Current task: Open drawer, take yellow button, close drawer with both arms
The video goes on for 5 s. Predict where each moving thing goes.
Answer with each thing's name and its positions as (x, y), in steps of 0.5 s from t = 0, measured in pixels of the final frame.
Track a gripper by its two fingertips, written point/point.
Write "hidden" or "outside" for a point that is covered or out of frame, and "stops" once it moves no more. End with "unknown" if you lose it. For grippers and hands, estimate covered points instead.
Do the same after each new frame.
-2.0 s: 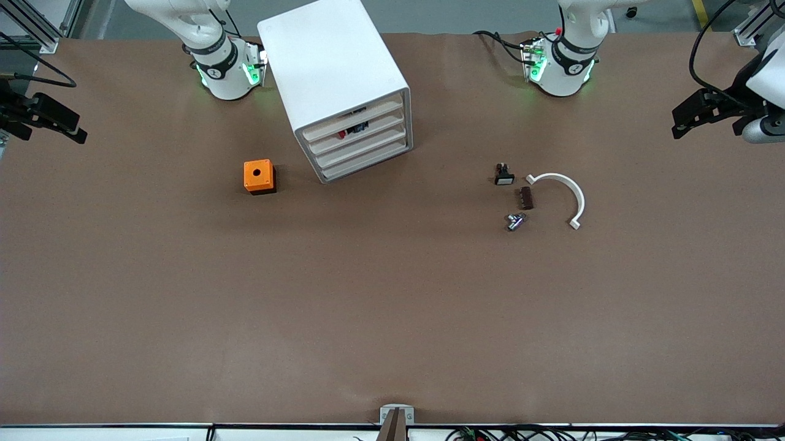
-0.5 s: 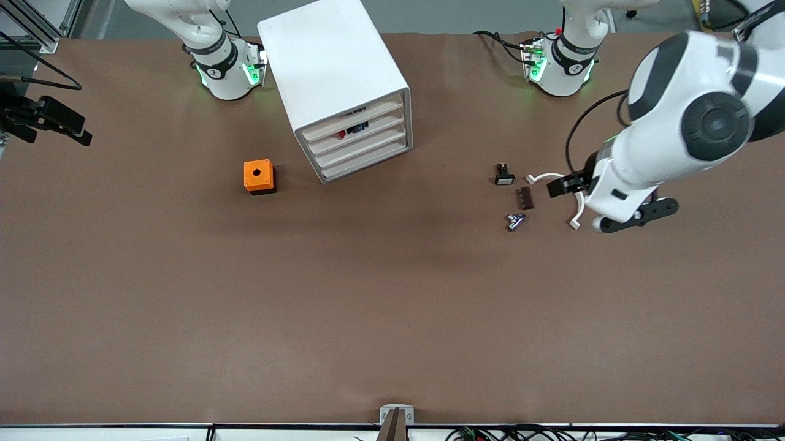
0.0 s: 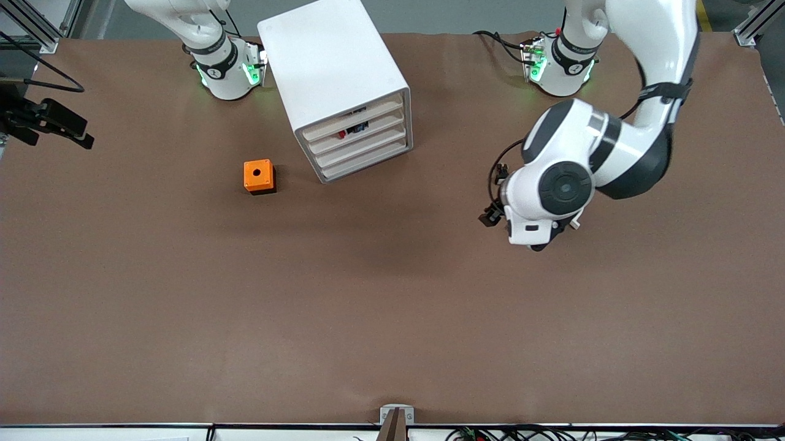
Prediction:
white drawer: (337, 78) (337, 78) (337, 78) (337, 78) (337, 78) (338, 80) (342, 90) (353, 115) (364, 140) (369, 151) (369, 151)
robot's left gripper: (489, 211)/(517, 182) (442, 202)/(449, 167) (394, 170)/(394, 136) (371, 138)/(368, 122) (368, 129)/(364, 116) (365, 120)/(364, 116) (372, 131)/(371, 128) (396, 169)/(395, 166) (406, 185)/(405, 181) (435, 217)/(432, 193) (480, 248)/(480, 211)
robot's right gripper: (40, 142)/(91, 145) (105, 138)/(153, 146) (163, 149)/(208, 158) (191, 164)/(233, 176) (220, 162)/(259, 179) (236, 155)/(274, 175) (257, 152)/(292, 174) (306, 146)/(334, 175) (345, 146)/(368, 176) (355, 154)/(376, 185) (360, 161)/(379, 193)

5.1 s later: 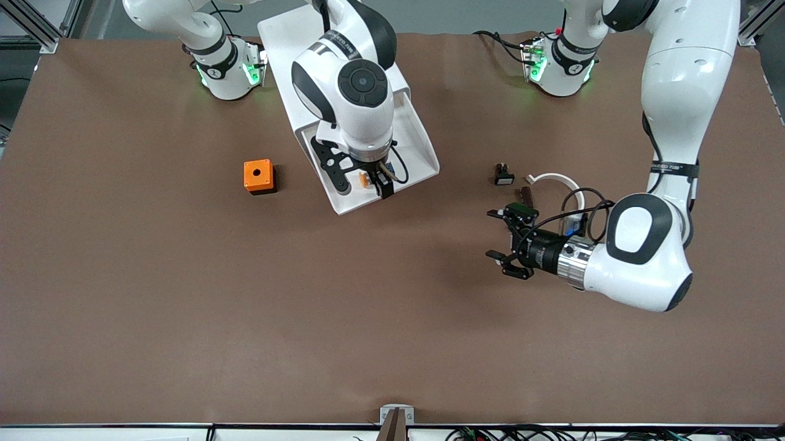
white drawer: (369, 151) (369, 151) (369, 151) (369, 151) (369, 151) (369, 151) (366, 143) (358, 128) (351, 111) (342, 91) (338, 80)
yellow button: (374, 178) (374, 178) (373, 178) (368, 174) (340, 172) (233, 194) (170, 221) (153, 243) (144, 259) (152, 262) (156, 263)
robot's left gripper: (488, 251)/(489, 214) (523, 267)/(526, 228) (544, 267)/(551, 230) (536, 275)/(544, 237) (515, 262)/(534, 228) (464, 244)/(491, 218) (417, 215)/(448, 197) (391, 186)/(423, 172) (375, 160)/(407, 150) (364, 142)/(397, 134) (363, 138)/(395, 131)
robot's right gripper: (362, 160)/(381, 192) (367, 158)/(386, 189) (373, 168)/(382, 184) (377, 168)/(386, 181) (348, 164)/(358, 178) (235, 185)/(251, 195) (149, 221)/(167, 226) (127, 256)/(143, 258) (144, 255)/(159, 255) (148, 259)/(162, 258) (149, 264)/(162, 263)

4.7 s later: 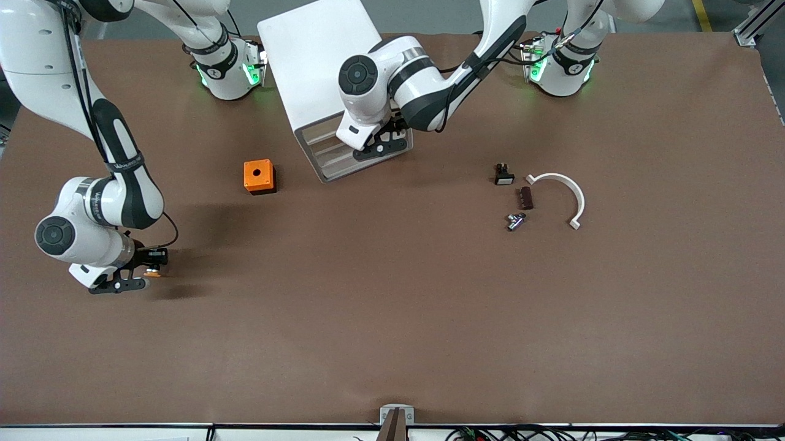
robot's left gripper: (363, 139)/(395, 132) (363, 138)/(395, 131) (388, 174)/(420, 161) (466, 240)/(496, 216) (573, 257)/(603, 229) (631, 237)/(668, 213) (686, 168)/(735, 151) (680, 137)/(734, 128) (670, 126)/(724, 119) (660, 130)/(712, 123) (674, 124)/(726, 116)
robot's right gripper: (148, 263)/(162, 261) (148, 264)/(163, 263) (128, 269)/(162, 265) (108, 249)/(148, 247) (94, 226)/(138, 224) (72, 203)/(119, 202) (46, 182)/(98, 182) stops

